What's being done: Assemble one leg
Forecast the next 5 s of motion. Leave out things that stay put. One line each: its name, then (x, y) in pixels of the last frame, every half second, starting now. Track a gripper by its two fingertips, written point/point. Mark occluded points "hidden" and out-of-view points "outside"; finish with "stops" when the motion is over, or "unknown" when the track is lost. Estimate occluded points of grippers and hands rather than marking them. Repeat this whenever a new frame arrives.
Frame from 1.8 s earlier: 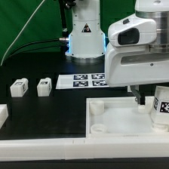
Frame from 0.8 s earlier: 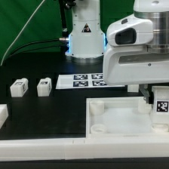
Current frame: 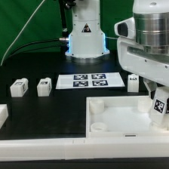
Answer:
white table leg with tags: (161, 107) (161, 107) (162, 107) (162, 107) (162, 107) (161, 107) (160, 107) (159, 107) (157, 107) (159, 106) (161, 106)
gripper: (158, 101)/outside (160, 99)/outside (158, 97)/outside (150, 99)/outside (142, 104)/outside (141, 104)/outside (151, 104)/(167, 104) (152, 103)/(167, 105) (155, 102)/outside (163, 101)/outside (161, 97)/outside

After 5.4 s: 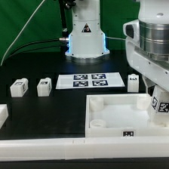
gripper: (155, 96)/outside (145, 95)/outside (143, 99)/outside (143, 99)/outside (152, 98)/(167, 96) (151, 97)/(167, 97) (154, 96)/outside (158, 95)/outside (157, 93)/outside (145, 93)/outside (141, 97)/outside

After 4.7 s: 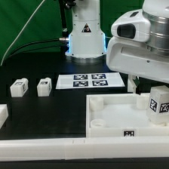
white table leg with tags: (159, 106) (159, 106) (159, 106) (159, 106) (159, 106) (158, 106) (157, 107) (158, 108) (159, 111) stops
white square tabletop: (125, 115) (125, 115) (125, 115) (125, 115) (125, 115) (125, 115) (126, 115) (126, 118) stops
gripper: (142, 94)/outside (142, 99)/outside (147, 107)/outside (145, 105)/outside (150, 101)/outside (153, 100)/outside (149, 100)/(166, 101) (150, 99)/(163, 102) (153, 99)/(159, 104) (148, 97)/(166, 107) (140, 99)/outside

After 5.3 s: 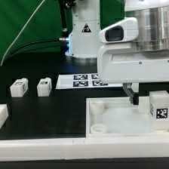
gripper: (139, 104)/outside (141, 107)/outside (151, 106)/(167, 105) (150, 106)/(167, 106) (150, 105)/(163, 108) (156, 104)/(160, 110) (156, 101)/(163, 113) (148, 103)/outside (144, 107)/outside (141, 109)/outside (148, 110)/outside

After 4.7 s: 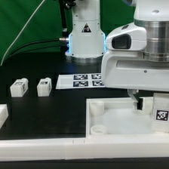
white table leg with tags: (161, 113) (160, 113) (160, 113) (161, 113) (160, 112) (160, 112) (160, 112) (160, 112) (160, 112) (158, 113) (157, 113)
gripper: (144, 109)/outside (151, 110)/(167, 111) (152, 109)/(167, 112) (158, 107)/outside (162, 107)/(167, 115) (158, 103)/outside (143, 103)/outside (140, 103)/outside (138, 110)/outside (148, 108)/(163, 106) (148, 108)/(163, 107)

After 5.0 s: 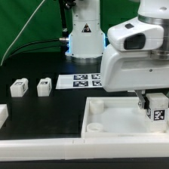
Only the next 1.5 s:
white table leg with tags: (157, 113) (159, 112) (161, 111) (162, 111)
white square tabletop: (124, 119) (125, 118) (126, 116) (126, 114)
gripper: (148, 108)/(163, 107) (152, 106)/(167, 108) (159, 103)/outside (165, 104)/outside

